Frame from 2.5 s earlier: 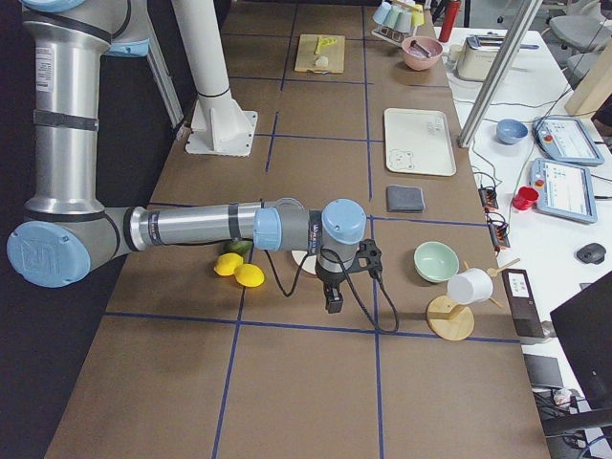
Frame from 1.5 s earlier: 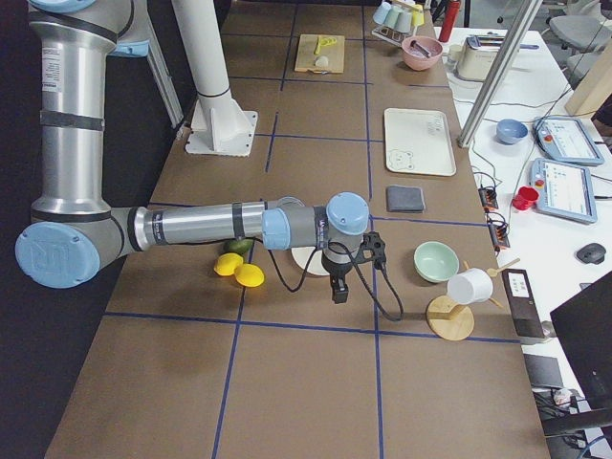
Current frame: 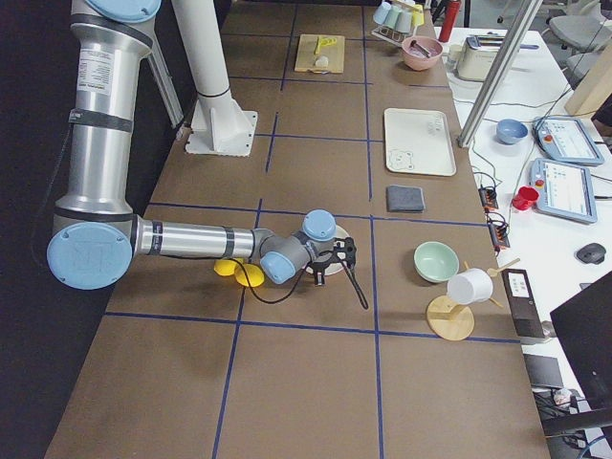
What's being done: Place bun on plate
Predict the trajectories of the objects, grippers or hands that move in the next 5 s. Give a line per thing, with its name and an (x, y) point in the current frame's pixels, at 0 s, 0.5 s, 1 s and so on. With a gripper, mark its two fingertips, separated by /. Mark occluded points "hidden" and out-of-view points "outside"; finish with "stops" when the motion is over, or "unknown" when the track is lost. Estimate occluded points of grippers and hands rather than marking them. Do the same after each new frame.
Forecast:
round cream plate: (322, 251) (328, 234) (334, 216) (336, 178) (339, 141) (337, 128) stops
robot's right gripper: (319, 266)/(320, 283) (321, 268)/(321, 270) (343, 227)/(343, 228) (349, 165)/(349, 166) (338, 140)/(337, 141) (332, 143)/(332, 145) (345, 140)/(341, 157) (371, 162)/(372, 182) (382, 204)/(389, 228) (349, 264)/(358, 295) (313, 295)/(315, 329)

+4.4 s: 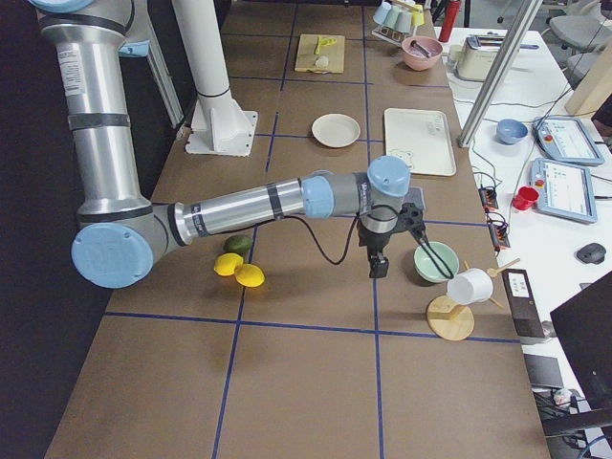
small white bun: (321, 61) (321, 61) (321, 61) (321, 61) (321, 61) (321, 61) (323, 62) (327, 65) (341, 83) (340, 106) (335, 130)
robot's left gripper: (352, 0)/(347, 8) (356, 0)/(351, 8) (356, 18)/(350, 25) (339, 42)/(336, 51) (327, 53)/(324, 61) (325, 56)/(321, 65) (324, 61)/(323, 65) (332, 67)/(331, 70) (345, 81)/(345, 85) (340, 116)/(340, 120) (333, 132)/(334, 138)
robot's right gripper: (359, 252)/(369, 282) (315, 293)/(318, 328) stops

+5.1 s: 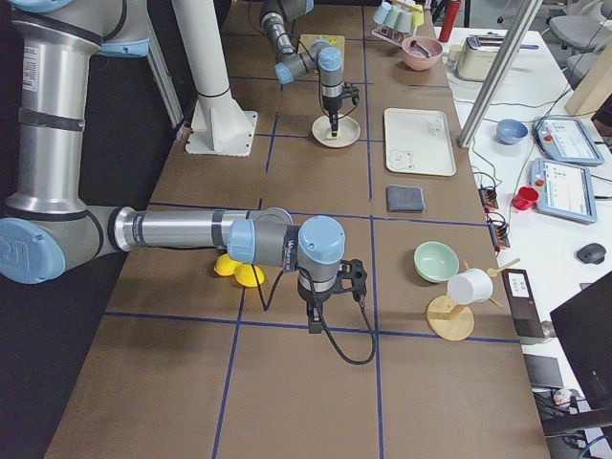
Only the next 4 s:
robot's left gripper: (333, 132)/(334, 139) (339, 114)/(339, 126) (347, 59)/(342, 70) (351, 12)/(344, 21) outside outside stops

